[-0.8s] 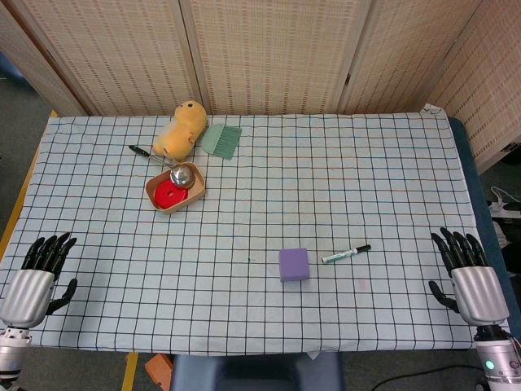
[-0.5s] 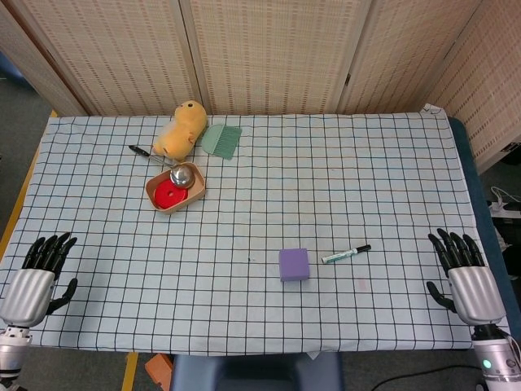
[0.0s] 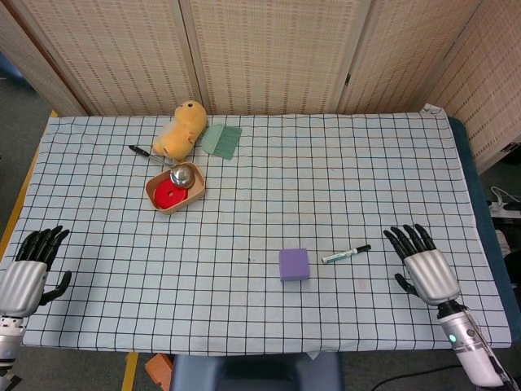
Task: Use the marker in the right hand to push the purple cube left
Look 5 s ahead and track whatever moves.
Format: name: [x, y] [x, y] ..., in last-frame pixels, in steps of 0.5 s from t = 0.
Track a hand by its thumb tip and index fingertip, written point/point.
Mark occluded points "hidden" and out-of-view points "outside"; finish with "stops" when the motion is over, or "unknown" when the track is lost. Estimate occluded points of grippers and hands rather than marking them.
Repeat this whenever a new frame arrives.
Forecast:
purple cube: [294, 265] [294, 265] [294, 265] [294, 265] [294, 265] [294, 265] [294, 265] [294, 265] [290, 265] [277, 268] [261, 272]
green and white marker with black cap: [346, 254] [346, 254] [346, 254] [347, 255] [348, 257] [348, 257] [350, 255] [346, 256] [334, 259] [317, 262] [300, 266]
left robot hand: [68, 273]/[68, 231] [62, 263]/[60, 222] [58, 260]/[55, 219] [54, 259]/[49, 218] [52, 259]/[47, 217] [51, 258]/[45, 217] [50, 258]/[44, 216] [47, 257]/[41, 215] [46, 258]/[39, 216] stops
right robot hand: [396, 275]/[384, 231] [368, 266]/[358, 242] [352, 264]/[343, 246] [343, 263]/[337, 250] [341, 262]/[336, 251] [340, 261]/[336, 252] [342, 260]/[339, 250] [340, 261]/[336, 251] [327, 264]/[323, 254] [310, 267]/[305, 258] [295, 271]/[288, 261]

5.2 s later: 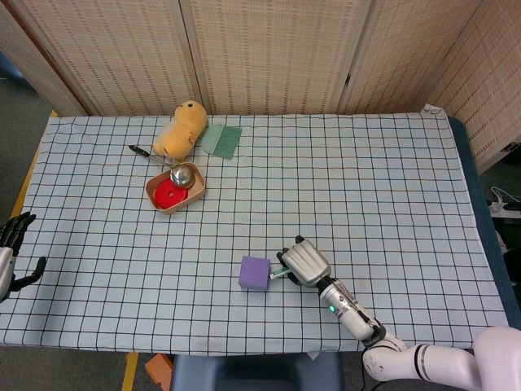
purple cube: [254, 273] [233, 271] [211, 268] [194, 266] [184, 259] [171, 260] stops
green and white marker with black cap: [294, 268] [272, 267] [249, 264] [231, 261] [223, 252] [211, 251] [207, 251] [247, 242] [305, 242] [325, 251] [325, 248]
left robot hand: [43, 258]/[35, 216] [44, 258]/[37, 217] [43, 259]/[35, 217] [41, 259]/[33, 217] [36, 260]/[26, 217] [32, 260]/[21, 217] [30, 261]/[18, 217] [31, 260]/[20, 217] [34, 260]/[23, 217] stops
right robot hand: [289, 273]/[282, 263] [267, 273]/[259, 263] [244, 270]/[234, 261] [226, 268]/[217, 259] [217, 259]/[206, 249] [205, 258]/[195, 247] [201, 258]/[191, 247] [242, 249]/[232, 237] [300, 249]/[292, 235] [331, 261]/[322, 235] [350, 264]/[338, 223]

